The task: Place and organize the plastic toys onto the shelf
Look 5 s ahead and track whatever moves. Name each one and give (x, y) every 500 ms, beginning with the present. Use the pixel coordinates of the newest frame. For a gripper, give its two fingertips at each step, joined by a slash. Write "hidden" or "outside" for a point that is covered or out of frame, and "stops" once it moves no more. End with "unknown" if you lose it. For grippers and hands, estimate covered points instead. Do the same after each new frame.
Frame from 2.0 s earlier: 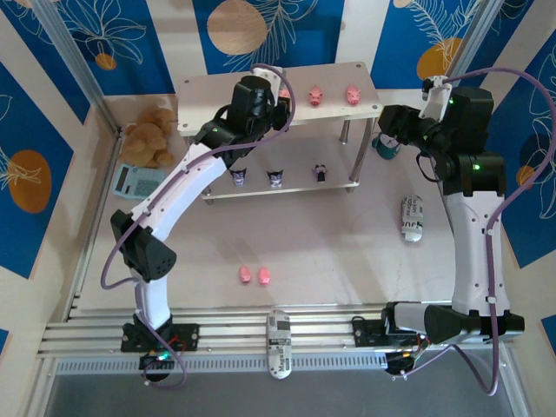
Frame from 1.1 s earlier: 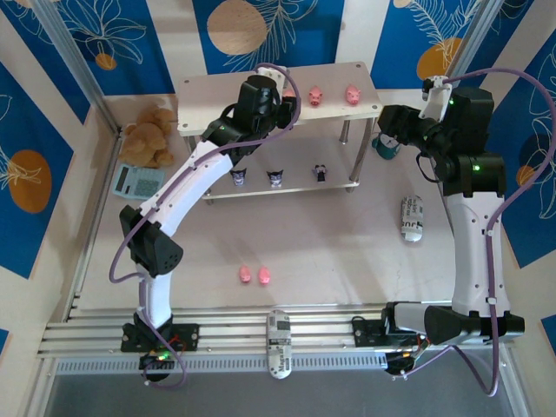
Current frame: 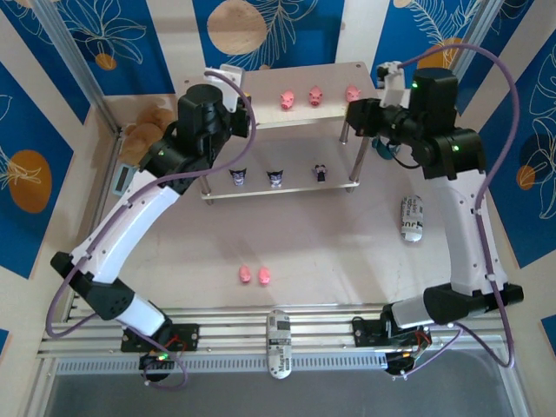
robot's left gripper: (235, 94)/(245, 96) (205, 131)/(216, 134) (191, 140)/(202, 143) (182, 143)/(194, 145) (178, 144)/(190, 147) (170, 145)/(183, 148) (169, 147)/(183, 149) (168, 148)/(185, 151) (197, 200)/(212, 204) (226, 261)/(240, 264) (235, 266)/(249, 268)
robot's right gripper: (347, 108)/(349, 108) (300, 103)/(308, 103) (285, 101)/(301, 101) (280, 101)/(297, 102) (278, 98)/(296, 99) (274, 100)/(292, 100) (271, 98)/(290, 98) (268, 93)/(287, 93) (302, 64)/(326, 61) (321, 138)/(344, 133) (339, 142)/(363, 139)

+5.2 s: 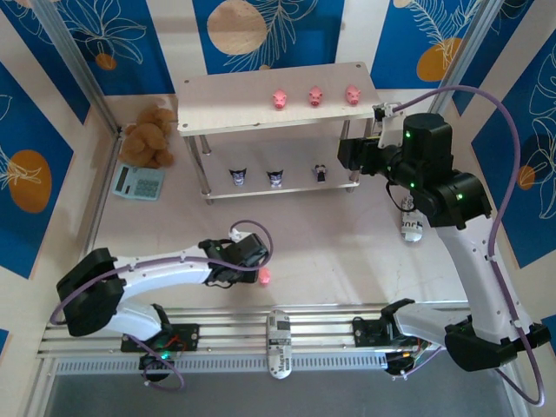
pink toy pig: hidden hidden hidden hidden (244, 145) (245, 102) hidden hidden hidden hidden hidden
robot's left gripper: (238, 269)/(252, 270) (239, 271)/(253, 273) (241, 274)/(250, 274) (244, 258)/(245, 259) (228, 128)/(229, 128) (246, 104)/(247, 104) (252, 99)/(254, 99) (248, 101)/(253, 101) (245, 102)/(258, 104) (244, 102)/(259, 103) (241, 95)/(257, 97)
robot's right gripper: (342, 143)/(365, 141) (349, 140)/(370, 139) (350, 141)/(371, 140) (351, 141)/(371, 141) (348, 134)/(369, 134) (344, 132)/(365, 132) (343, 131)/(364, 132) (346, 129)/(367, 130) stops

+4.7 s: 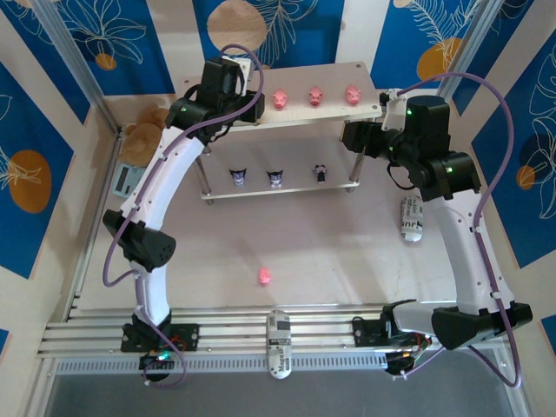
pink toy pig: (264, 276) (264, 276) (264, 276) (264, 276) (264, 276) (264, 276) hidden hidden (214, 136) (214, 125) (215, 107)
robot's left gripper: (243, 99)/(258, 101) (240, 92)/(257, 94) (231, 80)/(250, 83) (228, 159)/(245, 167) (246, 257)/(261, 263) (259, 270)/(274, 274) (258, 275)/(270, 278) (258, 277)/(263, 278) (239, 182)/(244, 183) (202, 117)/(207, 117) (213, 105)/(218, 106)
robot's right gripper: (347, 129)/(368, 130) (347, 129)/(367, 129) (346, 129)/(367, 130) (370, 127)/(392, 132) (372, 132)/(394, 137) (370, 137)/(392, 142) (371, 139)/(392, 145) (372, 139)/(392, 144) (368, 137)/(389, 142) (356, 130)/(377, 133) (349, 129)/(370, 132)

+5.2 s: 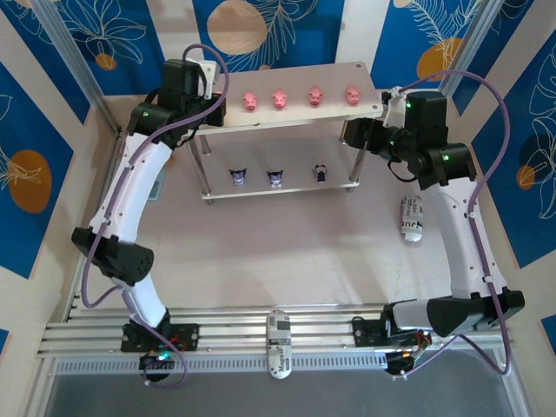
robot's left gripper: (215, 103)/(220, 104) (215, 102)/(224, 103) (213, 101)/(226, 102) (211, 102)/(227, 103) (196, 87)/(214, 88) (139, 125)/(164, 125) (142, 181)/(172, 181) (147, 205)/(183, 205) (154, 201)/(187, 201) (167, 201)/(198, 204) (171, 200)/(201, 205)
robot's right gripper: (348, 129)/(369, 133) (347, 129)/(368, 133) (347, 130)/(368, 133) (347, 129)/(368, 133) (350, 129)/(371, 132) (393, 113)/(411, 119) (381, 117)/(401, 123) (386, 183)/(414, 193) (389, 194)/(414, 207) (381, 195)/(407, 206) (360, 198)/(388, 201)

